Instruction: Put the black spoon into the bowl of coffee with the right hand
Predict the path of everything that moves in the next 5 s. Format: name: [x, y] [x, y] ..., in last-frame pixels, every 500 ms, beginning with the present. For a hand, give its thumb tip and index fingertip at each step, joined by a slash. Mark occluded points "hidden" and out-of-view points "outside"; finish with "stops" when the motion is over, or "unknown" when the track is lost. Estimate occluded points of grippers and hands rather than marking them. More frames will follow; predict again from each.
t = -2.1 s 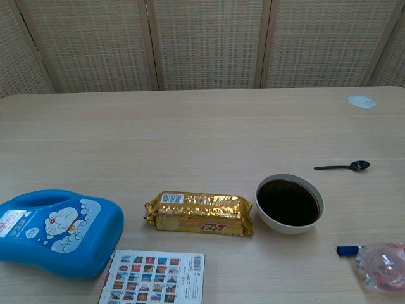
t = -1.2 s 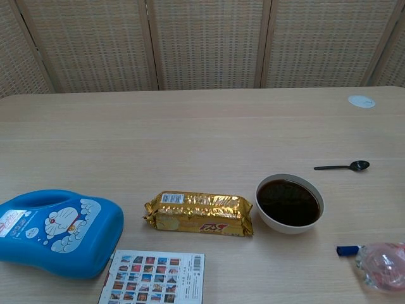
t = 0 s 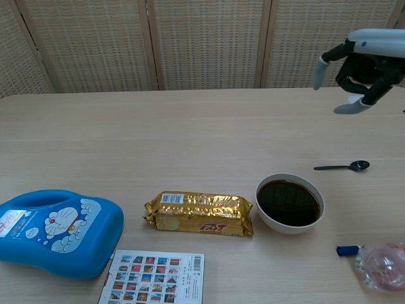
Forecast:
black plastic spoon: [343, 167] [343, 167] [343, 167] [343, 167] [343, 167] [343, 167] [343, 167] [343, 167] [342, 166] [340, 164] [335, 158]
right robot hand: [334, 111]/[316, 89] [316, 133]/[308, 120] [316, 147]/[310, 136] [320, 153]/[317, 147] [324, 163]/[321, 157] [326, 168]/[324, 162] [324, 169]/[322, 164] [324, 171]/[322, 166] [325, 171]/[324, 167] [326, 170]/[325, 167] [321, 164]/[322, 161]

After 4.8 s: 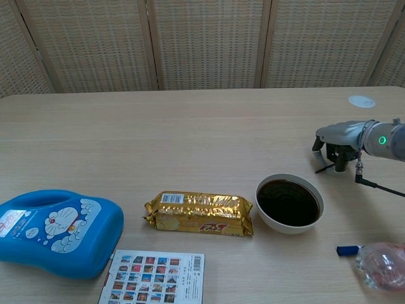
black plastic spoon: [339, 163] [330, 150] [306, 146] [275, 152] [263, 163] [273, 180] [283, 188] [284, 194] [290, 191] [293, 194] [282, 197]
right robot hand: [325, 170]/[326, 167] [315, 155]/[316, 152] [291, 144]/[292, 138] [260, 141]/[263, 136] [249, 152]/[253, 146] [258, 170]/[261, 164] [266, 181]/[269, 175] [268, 189]/[270, 182] [273, 186]/[276, 180] [277, 188]/[279, 182] [266, 192]/[268, 186]

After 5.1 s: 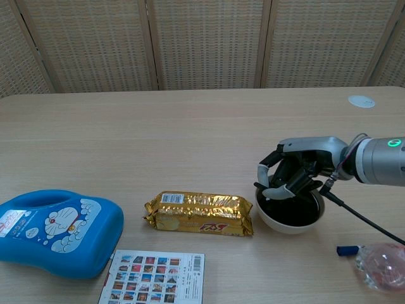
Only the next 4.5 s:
black plastic spoon: [279, 197] [290, 195] [280, 201] [282, 192] [286, 199] [278, 204] [287, 194] [287, 194] [284, 205] [283, 211]
right robot hand: [263, 193]/[265, 187] [275, 192]/[277, 186] [264, 198]/[265, 191] [266, 189]/[268, 183] [270, 196]/[272, 190] [262, 202]/[264, 196] [270, 191]/[272, 186] [271, 191]/[273, 186] [277, 180]/[268, 164] [313, 139]/[305, 120]

